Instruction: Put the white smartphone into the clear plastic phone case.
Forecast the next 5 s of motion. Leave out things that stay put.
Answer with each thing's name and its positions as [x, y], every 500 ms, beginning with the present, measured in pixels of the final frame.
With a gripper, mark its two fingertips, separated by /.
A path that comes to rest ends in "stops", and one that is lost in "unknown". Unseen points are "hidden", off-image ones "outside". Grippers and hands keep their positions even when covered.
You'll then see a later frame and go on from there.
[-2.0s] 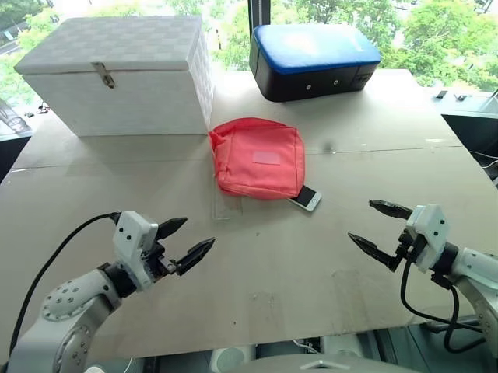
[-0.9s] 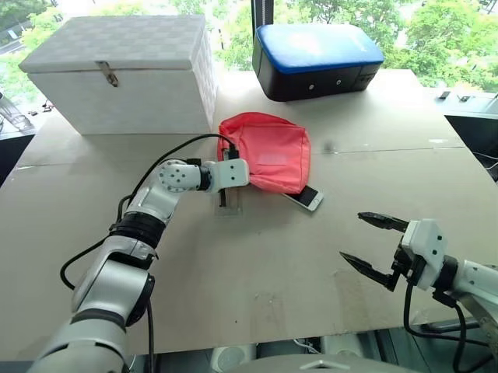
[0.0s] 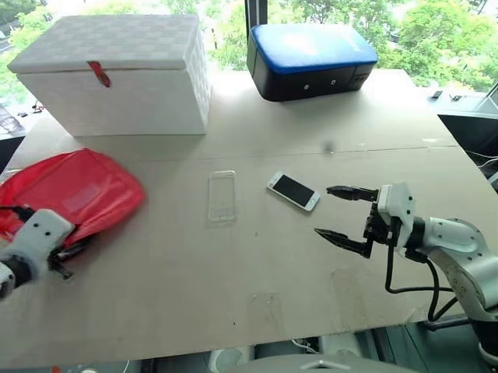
red fabric pouch: [66, 197] [73, 207] [72, 206] [87, 203] [83, 204] [79, 209] [82, 206] [79, 210] [77, 211] stops
white smartphone: [293, 192] [293, 192] [291, 192] [297, 191] [296, 192] [293, 188] [296, 188] [293, 189] [289, 189] [284, 189] [278, 191]
clear plastic phone case: [222, 196] [221, 197] [218, 195] [249, 203] [258, 207] [251, 203] [255, 221] [255, 224] [254, 225] [253, 226] [250, 227]
left gripper: [81, 227]/[91, 240] [206, 190]/[212, 225] [217, 211]/[215, 221] [272, 210]/[274, 214] [239, 190]/[247, 215] [243, 212]/[244, 215] [250, 233]/[251, 237] [234, 207]/[244, 244] [225, 213]/[240, 246] [216, 218]/[235, 248] [207, 224]/[230, 252]
right gripper: [326, 190]/[314, 228] [332, 191]/[317, 229] [345, 199]/[326, 237] [336, 195]/[317, 233] [338, 212]/[326, 252] [349, 221]/[332, 257] [339, 198]/[321, 229] [316, 178]/[294, 198] [304, 179]/[288, 197] [292, 180]/[282, 195] [285, 193]/[277, 199]

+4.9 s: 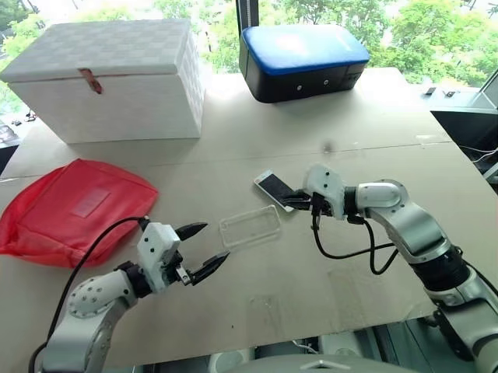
white smartphone: [279, 191] [278, 192] [277, 192] [272, 203] [265, 216] [258, 214] [256, 213] [255, 213] [256, 215] [258, 219] [259, 222]
left gripper: [208, 224]/[230, 252] [203, 223]/[227, 252] [199, 221]/[223, 253] [198, 219]/[224, 248] [195, 222]/[222, 249] [190, 226]/[217, 252] [189, 228]/[217, 253] stops
right gripper: [285, 194]/[278, 199] [284, 188]/[274, 200] [283, 183]/[269, 201] [275, 191]/[268, 213] [264, 201]/[265, 230] [259, 202]/[257, 225] [256, 200]/[254, 226] [252, 199]/[253, 229] [250, 201]/[253, 229] [251, 205]/[257, 233] [251, 208]/[261, 237]

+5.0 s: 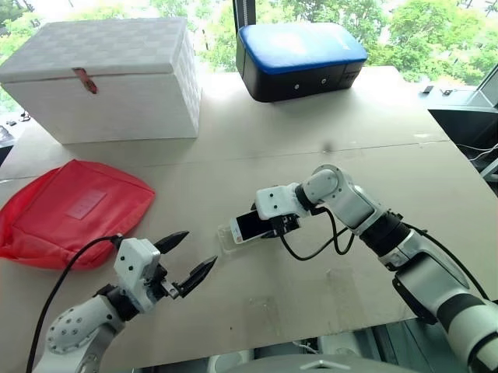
right gripper: [251, 208]/[261, 237] [251, 208]/[262, 238] [251, 208]/[264, 239] [251, 208]/[263, 237] [248, 208]/[253, 219] [245, 221]/[247, 224] [246, 227]/[249, 230] [270, 188]/[271, 191] [285, 200]/[286, 204] [284, 225]/[286, 228] [267, 185]/[269, 188]

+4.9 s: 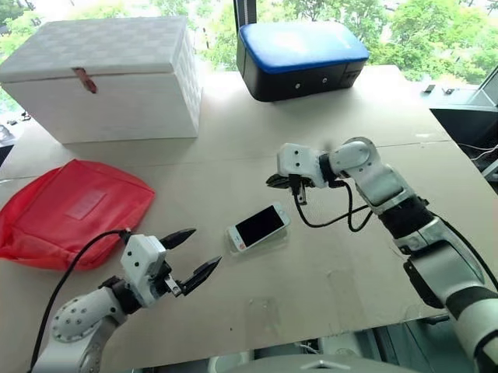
left gripper: [196, 229]/[222, 256] [194, 234]/[220, 260] [196, 232]/[222, 258] [194, 233]/[220, 259] [195, 232]/[221, 258] [194, 234]/[220, 260] [191, 233]/[217, 259] [203, 241]/[215, 253] [216, 246]/[219, 249] [223, 243]/[226, 247] [225, 242]/[227, 246]
right gripper: [266, 182]/[268, 185] [271, 199]/[273, 202] [268, 198]/[270, 201] [270, 201]/[272, 203] [275, 205]/[277, 208] [243, 226]/[245, 229] [230, 233]/[232, 237] [257, 219]/[259, 224] [286, 213]/[287, 217] [290, 221]/[292, 225] [287, 224]/[289, 228]

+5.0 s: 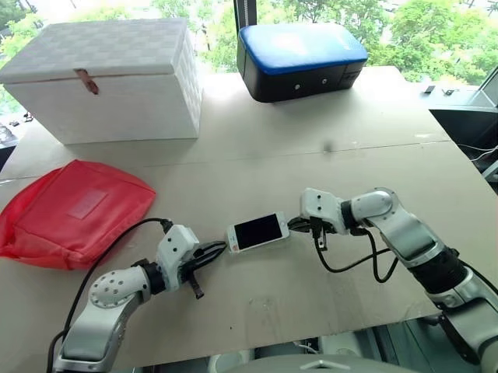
white smartphone: [258, 232] [259, 234] [259, 235] [257, 235] [256, 236] [256, 237] [256, 238] [257, 238] [257, 238] [251, 237] [248, 229]
clear plastic phone case: [258, 235] [259, 236] [259, 236] [257, 237] [256, 237] [256, 238] [256, 239] [257, 240] [257, 239] [251, 237] [248, 231]
left gripper: [225, 242]/[227, 246] [224, 243]/[226, 246] [221, 244]/[223, 247] [215, 246]/[218, 249] [215, 246]/[217, 250] [217, 246]/[219, 249] [218, 245]/[220, 248] [221, 244]/[223, 247] [222, 245]/[224, 248] [218, 242]/[220, 246] [216, 238]/[218, 241]
right gripper: [287, 224]/[289, 228] [299, 214]/[300, 218] [277, 206]/[279, 209] [240, 224]/[242, 227] [230, 238]/[233, 241] [244, 233]/[247, 237] [269, 226]/[271, 230] [286, 226]/[288, 230] [287, 234]/[288, 237] [281, 233]/[282, 237] [276, 223]/[278, 226]

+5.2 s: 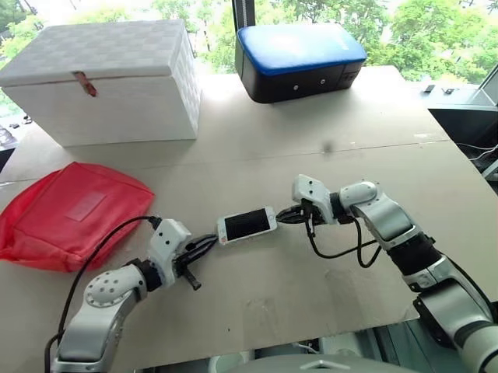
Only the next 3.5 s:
left gripper: [216, 235]/[218, 239] [233, 219]/[233, 223] [240, 221]/[242, 224] [243, 223]/[245, 227] [245, 227]/[247, 231] [242, 222]/[244, 226] [236, 213]/[238, 216] [219, 193]/[227, 197]
right gripper: [275, 217]/[277, 220] [282, 201]/[282, 204] [270, 201]/[271, 205] [266, 210]/[267, 214] [263, 215]/[264, 219] [265, 209]/[266, 213] [270, 197]/[271, 202] [289, 180]/[283, 192]

